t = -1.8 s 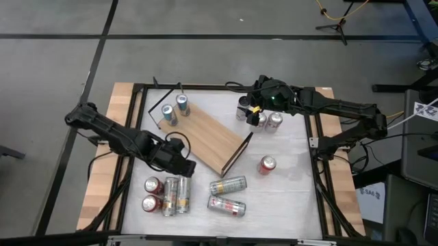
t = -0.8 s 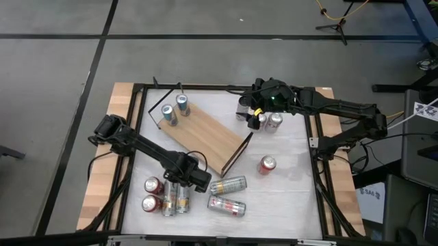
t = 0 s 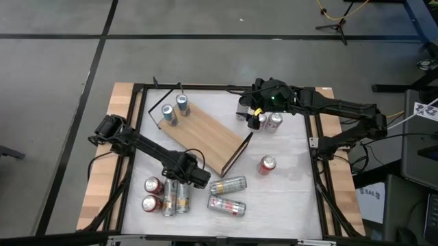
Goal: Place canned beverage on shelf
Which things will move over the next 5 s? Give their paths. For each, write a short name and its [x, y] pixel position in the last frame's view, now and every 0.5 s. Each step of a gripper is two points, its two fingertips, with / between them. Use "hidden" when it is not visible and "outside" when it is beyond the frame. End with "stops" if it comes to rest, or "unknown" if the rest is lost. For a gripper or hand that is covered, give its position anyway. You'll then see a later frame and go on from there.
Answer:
silver can with yellow band: [183, 195] [185, 194] [187, 194] [187, 194] [190, 192] [196, 179] [198, 171] [198, 169] hidden hidden hidden
robot's left gripper: [179, 178]/[195, 183] [179, 177]/[195, 182] [182, 177]/[196, 181] [182, 179]/[194, 182] [186, 175]/[198, 178] [191, 159]/[202, 163] [192, 156]/[203, 161] [194, 152]/[203, 159] [199, 145]/[206, 157] [198, 143]/[205, 155] [199, 128]/[204, 141]

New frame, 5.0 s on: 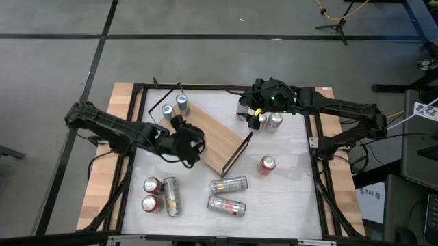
robot's left gripper: [199, 128]/[204, 141] [206, 118]/[211, 131] [219, 124]/[221, 138] [222, 127]/[223, 140] [222, 126]/[224, 139] [222, 127]/[224, 141] [222, 125]/[224, 142] [221, 120]/[226, 137] [222, 121]/[230, 135] [219, 119]/[228, 132] [218, 122]/[228, 136]

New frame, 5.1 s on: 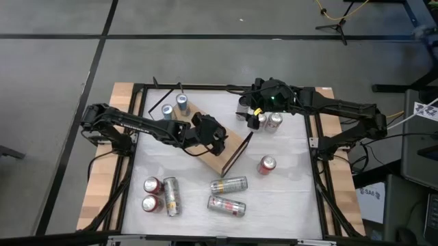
robot's left gripper: [218, 122]/[228, 136] [216, 124]/[226, 137] [218, 127]/[225, 137] [217, 122]/[223, 131] [206, 103]/[212, 112] [202, 98]/[207, 106] [201, 96]/[206, 104] stops

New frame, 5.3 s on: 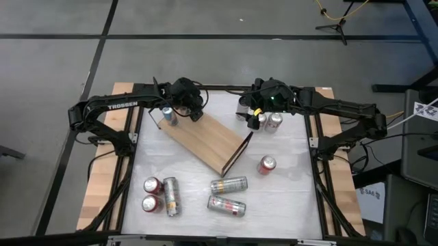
robot's left gripper: [196, 98]/[203, 108] [196, 99]/[202, 108] [195, 98]/[203, 109] [194, 94]/[203, 105] [191, 93]/[199, 105] [197, 118]/[201, 130] [193, 148]/[200, 152] [175, 194]/[191, 193] [171, 203]/[187, 202] [166, 199]/[183, 199] [166, 189]/[182, 188]

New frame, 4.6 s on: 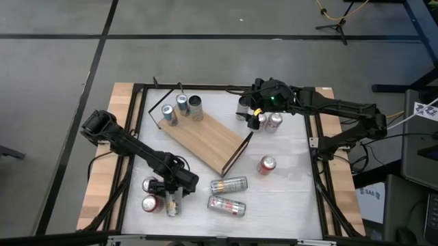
robot's left gripper: [166, 197]/[182, 197] [165, 187]/[181, 186] [163, 185]/[179, 184] [164, 184]/[178, 183] [165, 183]/[177, 182] [165, 181]/[177, 180] [164, 182]/[176, 181] [163, 182]/[176, 181] [162, 182]/[177, 181] [161, 182]/[176, 181] [160, 182]/[173, 181]

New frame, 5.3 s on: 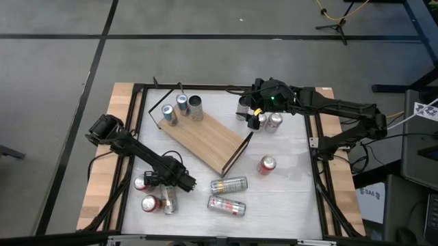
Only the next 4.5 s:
silver can with yellow band: [168, 195] [172, 192] [177, 181] [180, 166] [182, 142] [184, 119] [188, 114] stops
robot's left gripper: [161, 181]/[172, 181] [164, 178]/[175, 177] [171, 165]/[182, 163] [171, 150]/[183, 149] [177, 122]/[189, 122] [179, 106]/[191, 107] [183, 106]/[195, 108] [179, 109]/[190, 109] [180, 107]/[192, 108] [182, 108]/[194, 110]

